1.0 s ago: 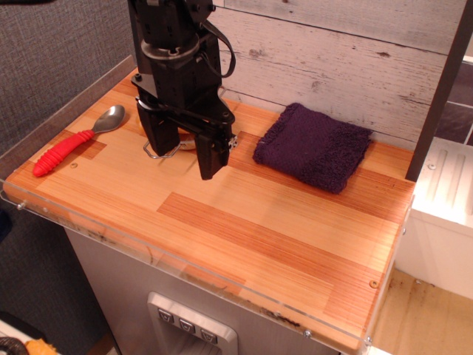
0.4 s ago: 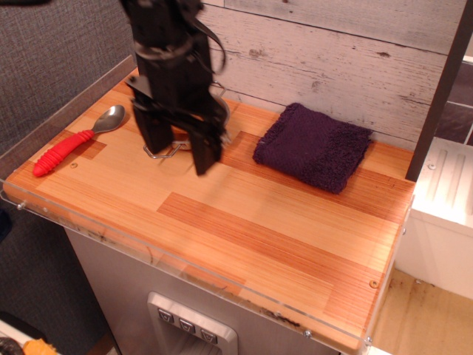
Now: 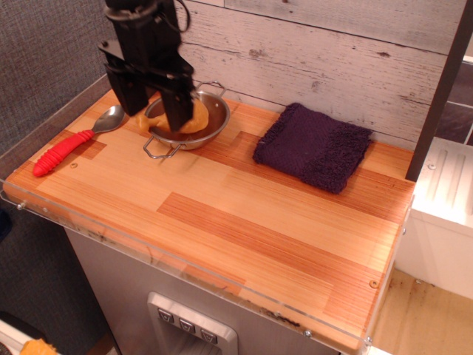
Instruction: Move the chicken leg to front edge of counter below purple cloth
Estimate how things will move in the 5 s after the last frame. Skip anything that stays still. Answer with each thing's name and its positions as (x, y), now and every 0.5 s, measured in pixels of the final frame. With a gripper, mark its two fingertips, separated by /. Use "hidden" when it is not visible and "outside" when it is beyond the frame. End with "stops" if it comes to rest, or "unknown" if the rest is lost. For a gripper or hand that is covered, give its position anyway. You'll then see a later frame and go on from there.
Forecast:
toy chicken leg: (180, 116) (180, 116) (180, 116) (179, 115) (184, 112) (181, 97) (209, 104) (252, 164) (276, 220) (280, 235) (283, 244)
black robot gripper: (134, 114)/(174, 131) (126, 109)/(163, 126) (141, 115)/(177, 133) (152, 120)/(183, 138) (160, 125)/(176, 135) (154, 115)/(170, 126) (176, 125)/(195, 139) (219, 190)/(242, 204) (245, 256)/(271, 267) (244, 264)/(280, 280) (239, 262)/(291, 284)

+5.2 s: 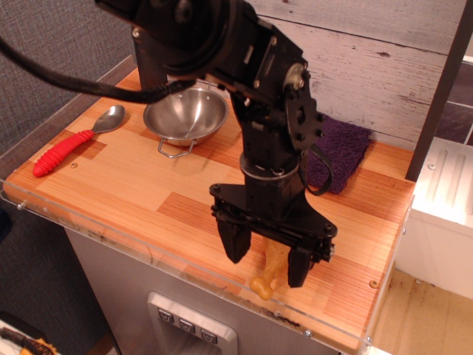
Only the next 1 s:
black robot gripper: (236, 262)/(295, 286) (205, 217)/(263, 240) (174, 172)/(231, 194)

